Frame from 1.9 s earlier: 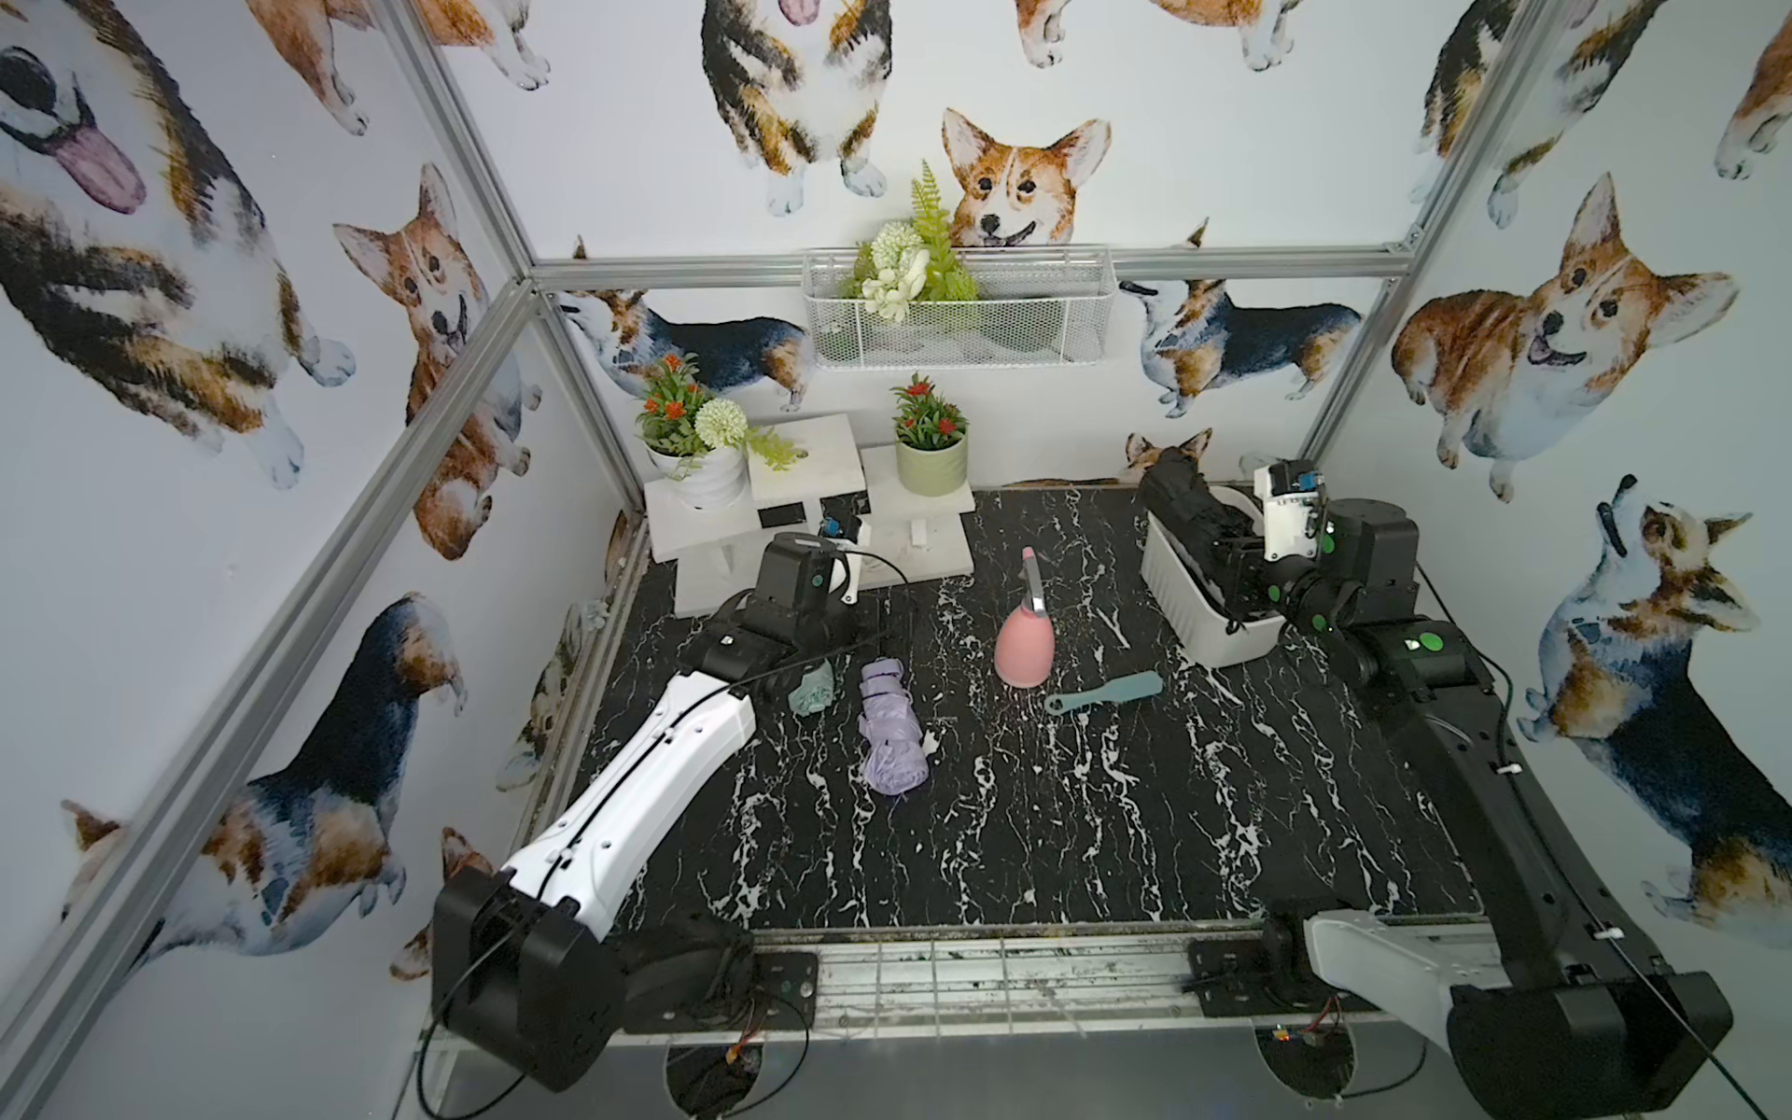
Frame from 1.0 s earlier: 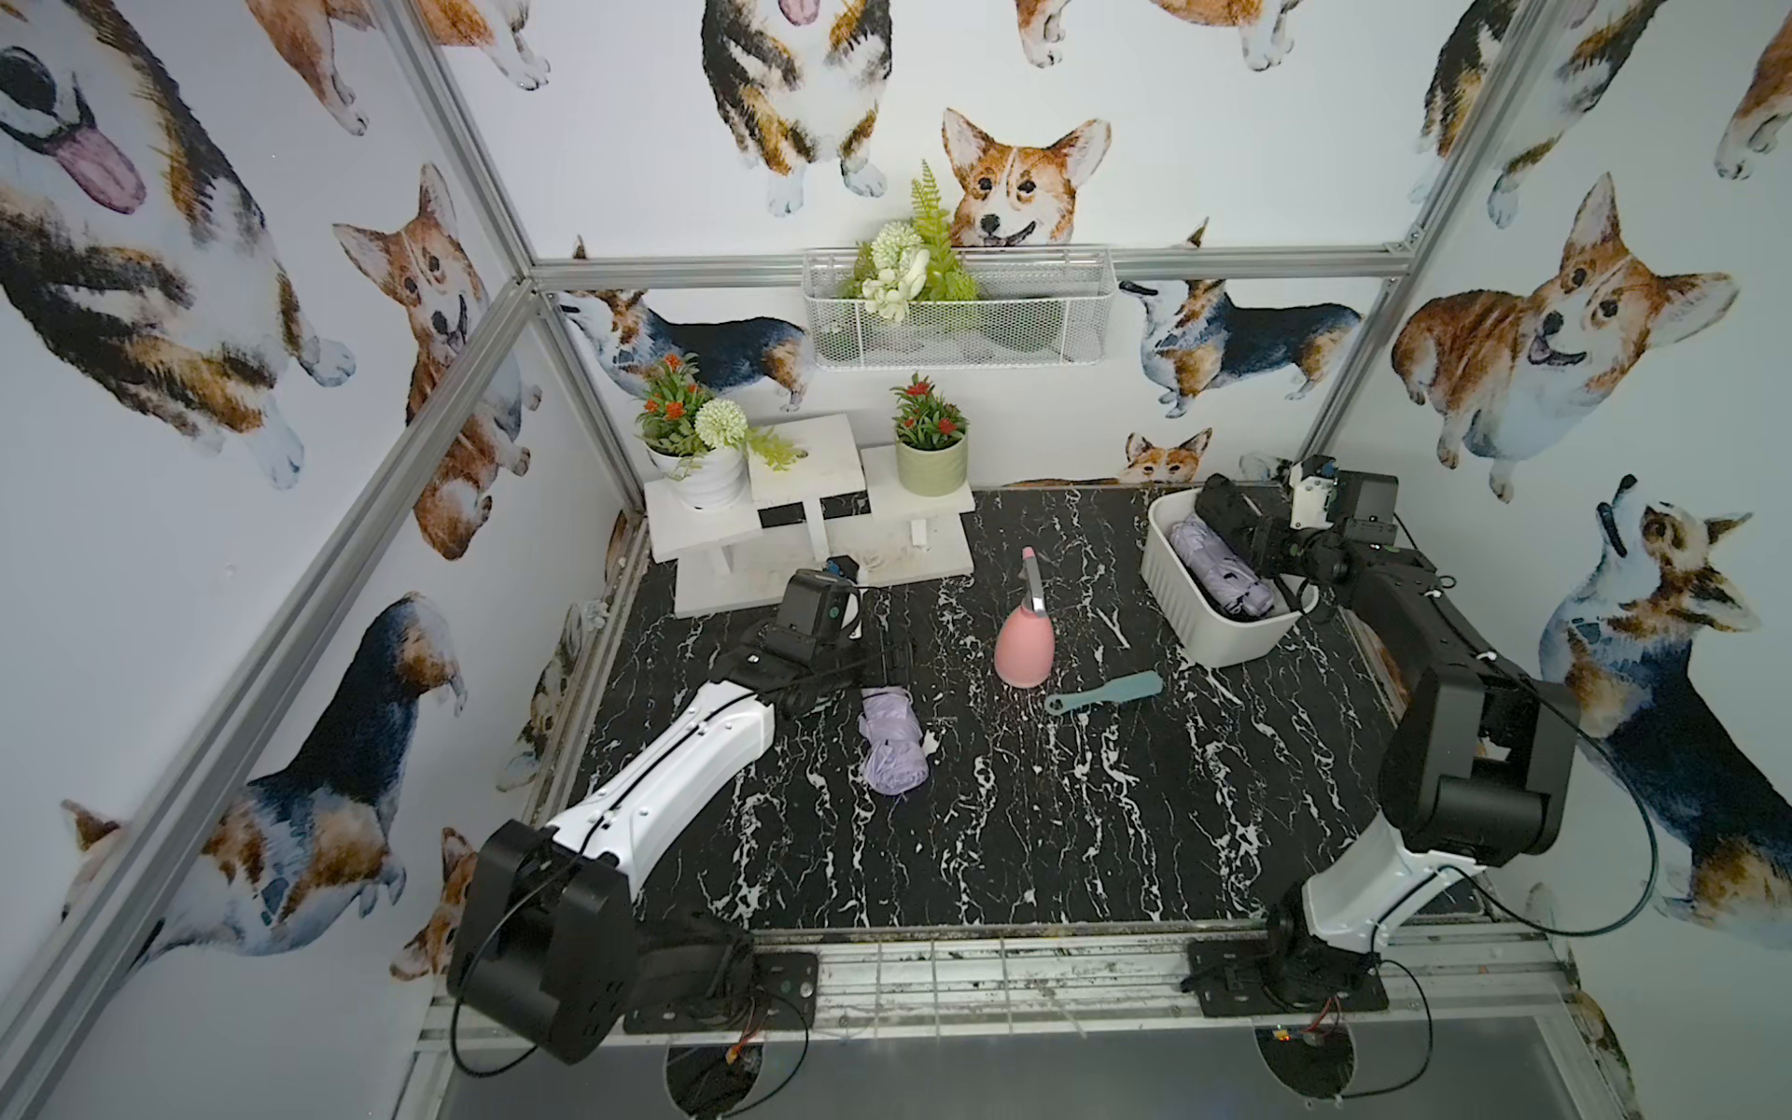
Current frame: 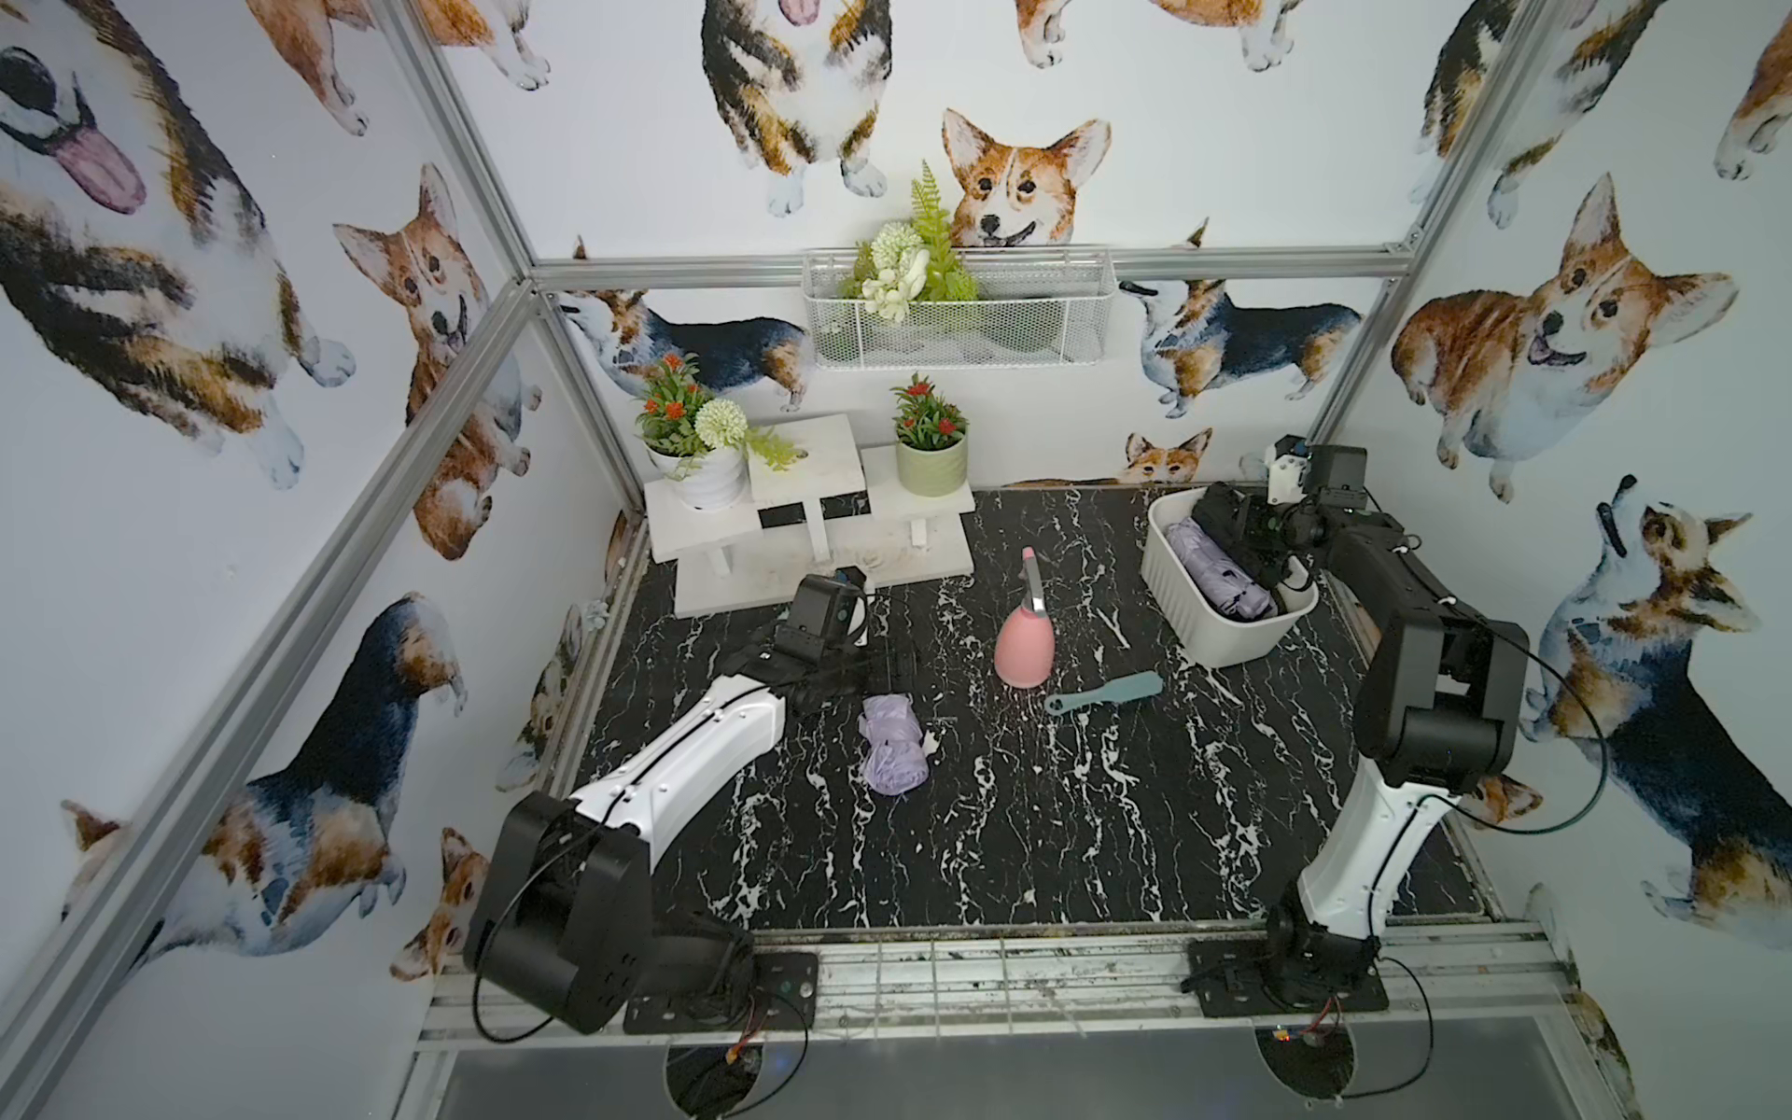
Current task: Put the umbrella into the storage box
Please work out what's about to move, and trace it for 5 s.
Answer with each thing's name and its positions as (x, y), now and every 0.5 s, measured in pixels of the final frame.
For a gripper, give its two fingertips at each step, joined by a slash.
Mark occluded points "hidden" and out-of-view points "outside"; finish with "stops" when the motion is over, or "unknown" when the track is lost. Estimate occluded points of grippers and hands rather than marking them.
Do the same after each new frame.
lilac folded umbrella: (890, 728) (890, 728) (890, 728) (890, 728) (897, 700) (904, 678) (917, 680) (930, 682) (941, 690) (950, 701) (974, 677)
left gripper: (913, 666)/(862, 666) (913, 680)/(863, 683) (913, 694)/(864, 700) (913, 708)/(865, 717) (914, 684)/(875, 692) (919, 663)/(886, 672) (936, 660)/(907, 671) (953, 656)/(927, 670) (967, 661)/(942, 676) (978, 670)/(953, 687) (938, 634)/(915, 657)
right gripper: (1224, 540)/(1263, 524) (1201, 559)/(1238, 542) (1179, 578)/(1212, 561) (1156, 596)/(1187, 580) (1121, 643)/(1150, 623) (1084, 679)/(1111, 655) (1045, 673)/(1064, 641) (1007, 666)/(1018, 627) (986, 662)/(990, 626) (976, 659)/(975, 634) (1000, 656)/(1004, 634)

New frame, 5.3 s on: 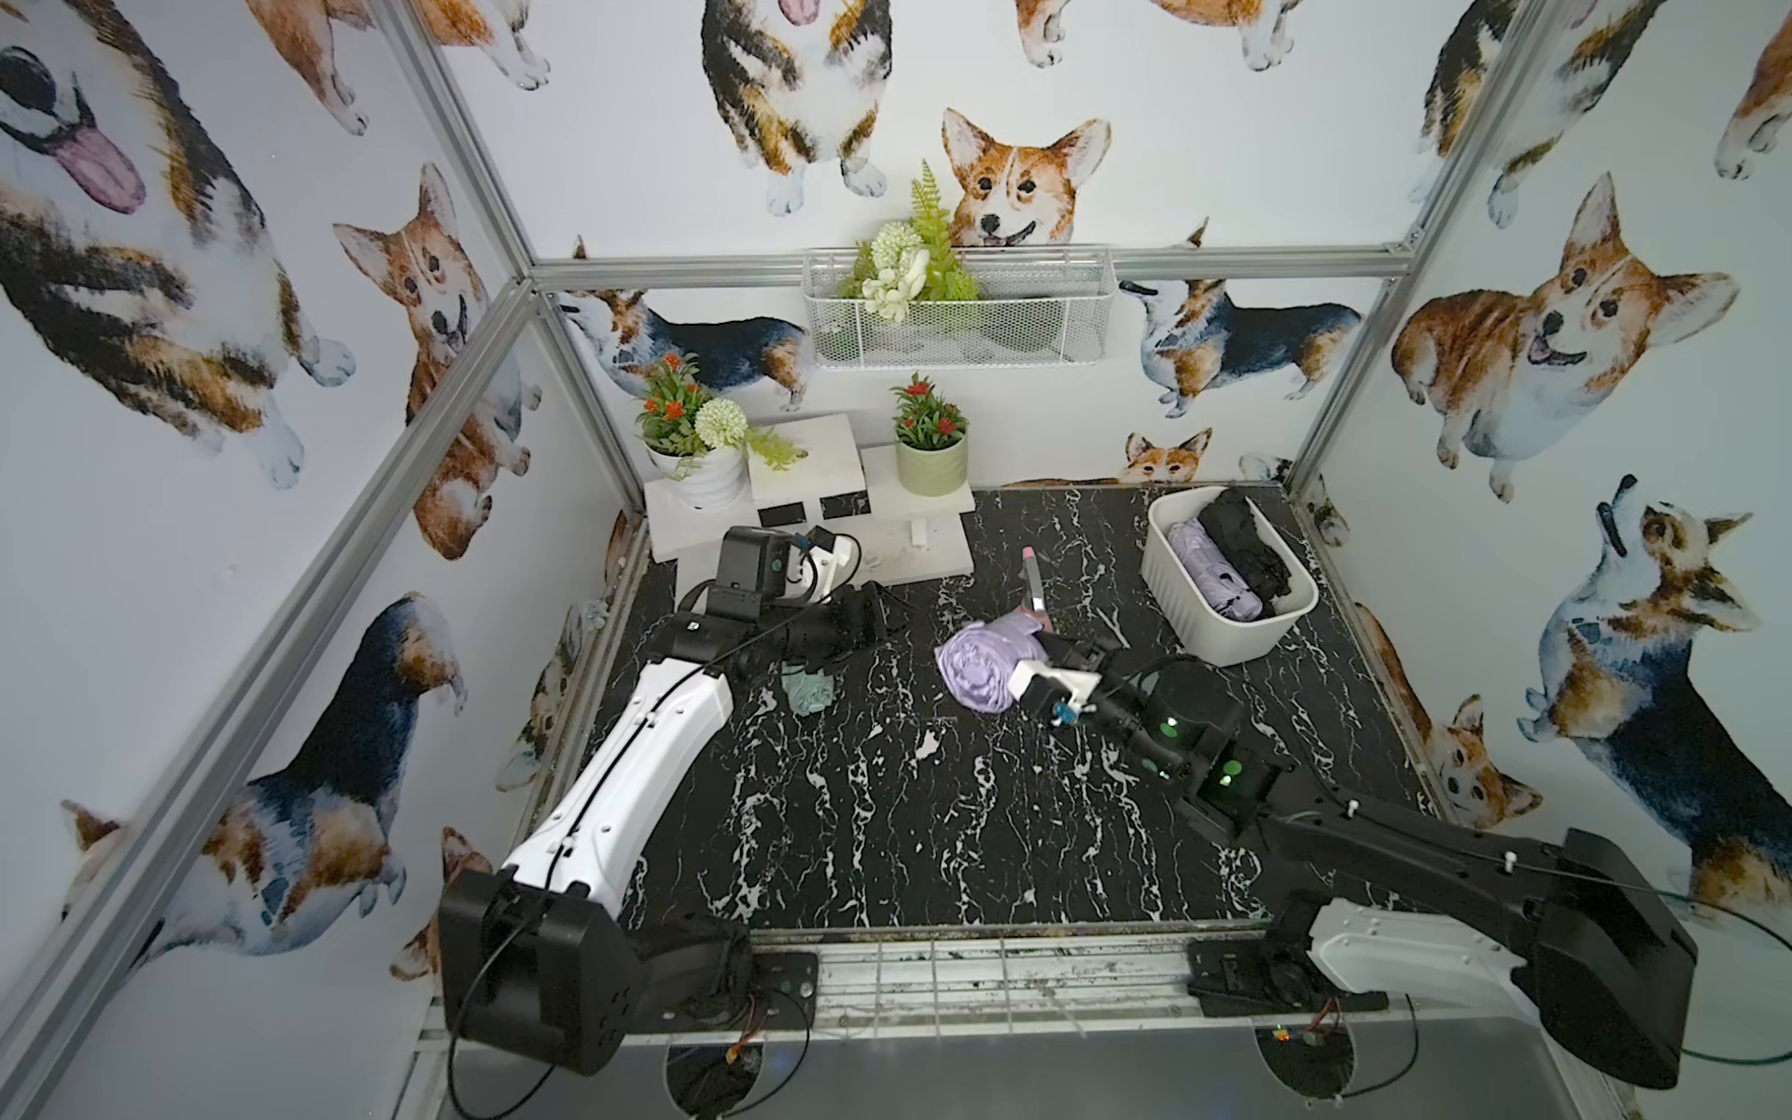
lilac folded umbrella: (991, 658) (1172, 488) (1226, 518) (1218, 537) (1206, 552) stops
mint green folded umbrella: (804, 664) (804, 664) (804, 664) (804, 664) (804, 664) (804, 664) (804, 664) (839, 659) (901, 641) (949, 644) (999, 668)
left gripper: (907, 605)/(885, 633) (882, 623)/(847, 632) (877, 622)/(835, 625) (866, 622)/(823, 624) (855, 624)/(809, 627) (840, 641)/(788, 648) (828, 648)/(786, 657) (848, 645)/(825, 662) (905, 631)/(885, 651) (952, 633)/(932, 650) (999, 654)/(980, 671)
right gripper: (1019, 655)/(1028, 633) (1166, 539)/(1196, 524) (1213, 540)/(1246, 529) (1206, 535)/(1243, 520) (1194, 533)/(1232, 516) (1163, 563)/(1195, 543) (1159, 575)/(1187, 556) (1123, 615)/(1151, 593) (1066, 671)/(1090, 636) (1044, 678)/(1044, 624) (1023, 657)/(1008, 622)

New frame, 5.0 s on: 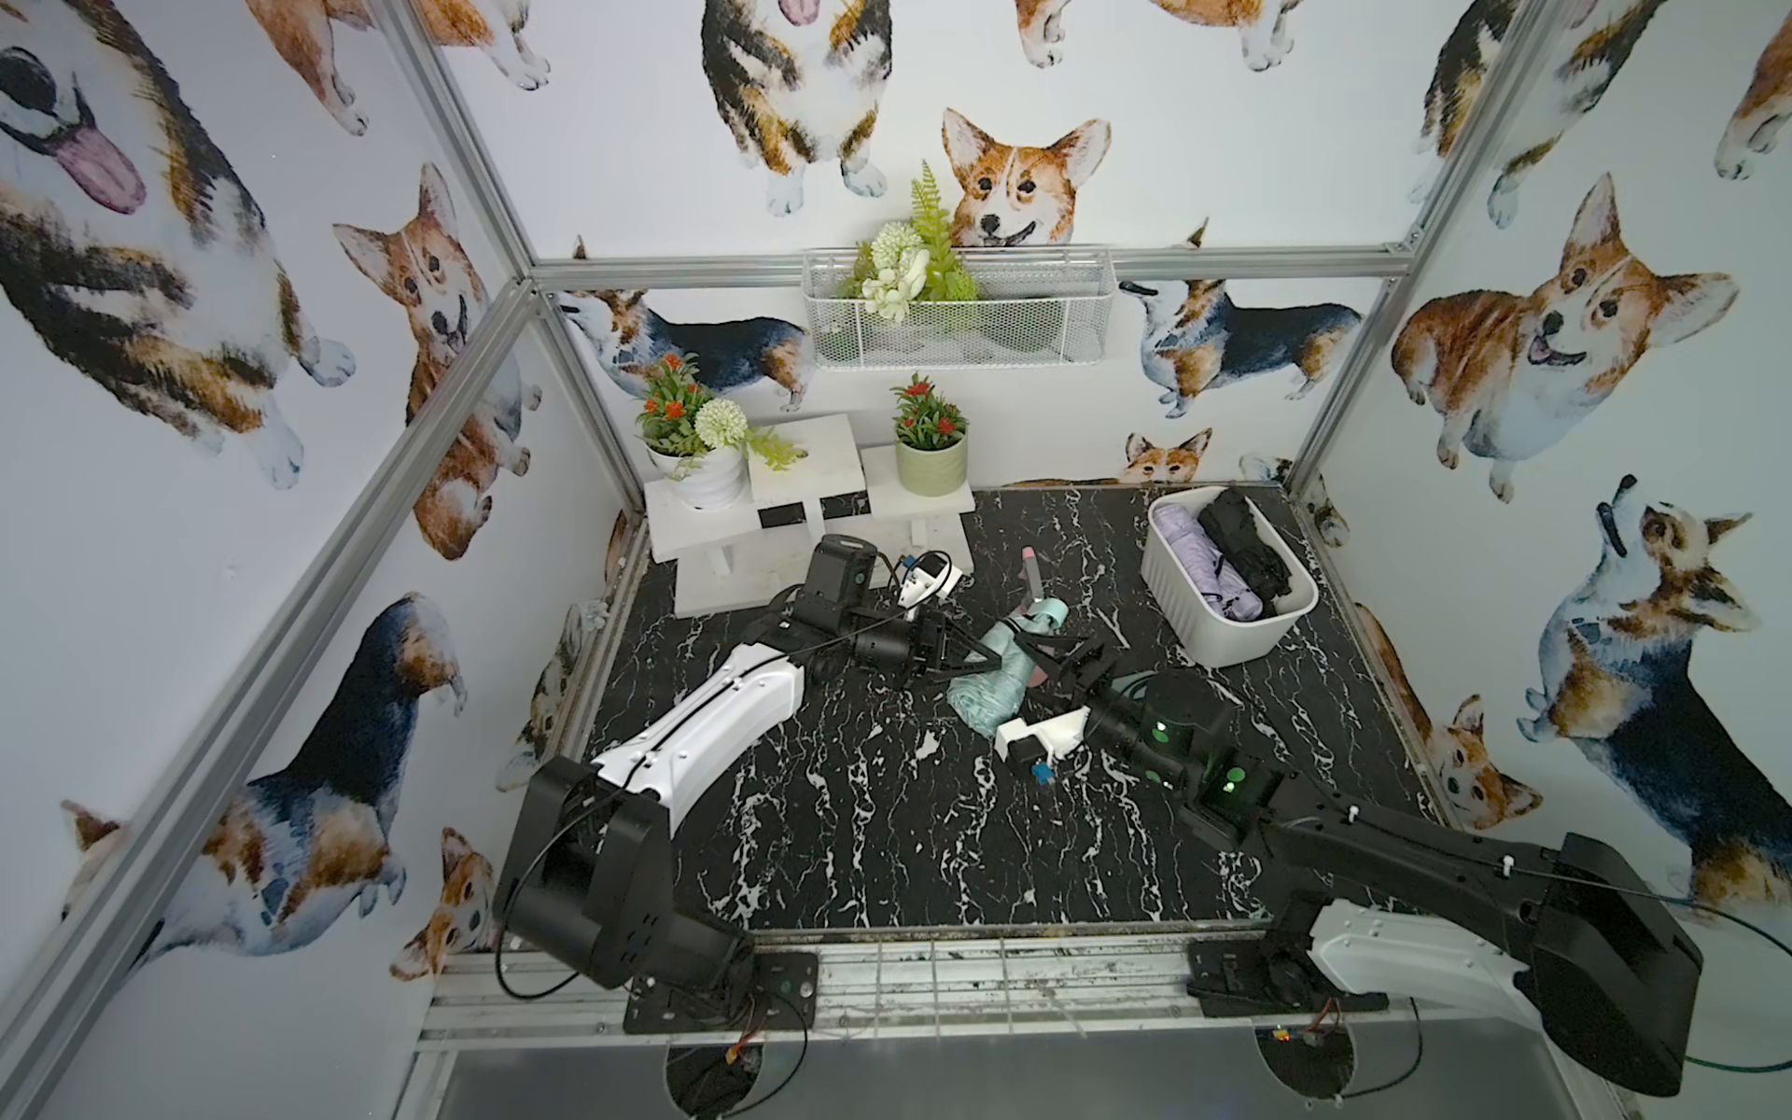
mint green folded umbrella: (1002, 669) (1021, 673) (1093, 612) (1165, 551) (1224, 520) (1232, 536) stops
left gripper: (1002, 655)/(983, 672) (1013, 648)/(990, 665) (961, 664)/(934, 678) (908, 681)/(878, 691) (874, 686)/(838, 692) (874, 669)/(832, 674) (852, 654)/(810, 657) (794, 660)/(751, 663) (761, 666)/(718, 669) (780, 664)/(741, 667) (781, 661)/(742, 664)
right gripper: (1022, 655)/(1005, 622) (1037, 666)/(1027, 638) (1097, 615)/(1104, 592) (1156, 563)/(1181, 546) (1204, 527)/(1242, 517) (1199, 529)/(1248, 516) (1213, 551)/(1249, 535) (1210, 616)/(1244, 607) (1203, 665)/(1238, 663) (1191, 667)/(1227, 664) (1187, 664)/(1224, 661)

